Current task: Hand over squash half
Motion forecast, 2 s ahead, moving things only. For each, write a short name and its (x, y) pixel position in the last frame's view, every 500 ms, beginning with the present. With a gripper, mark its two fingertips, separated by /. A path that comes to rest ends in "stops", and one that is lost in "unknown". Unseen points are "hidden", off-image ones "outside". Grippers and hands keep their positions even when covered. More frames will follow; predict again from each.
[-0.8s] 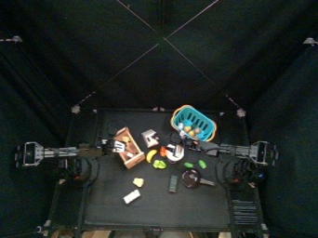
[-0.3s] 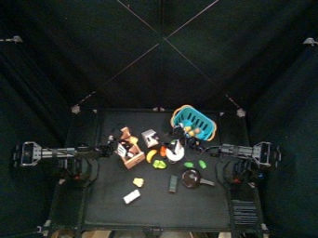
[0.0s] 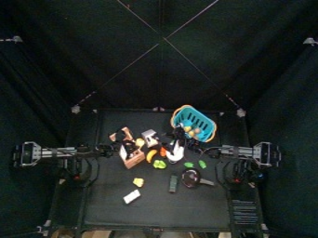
yellow squash half: (140, 143) (145, 147) (149, 149) (151, 151) (151, 151)
robot's left gripper: (137, 143)/(140, 149) (143, 147)/(144, 153) (148, 149)/(148, 156) (149, 151)/(149, 158) (149, 152)/(148, 159)
robot's right gripper: (159, 145)/(163, 136) (157, 154)/(159, 142) (155, 153)/(157, 143) (154, 154)/(156, 144) (154, 154)/(155, 147)

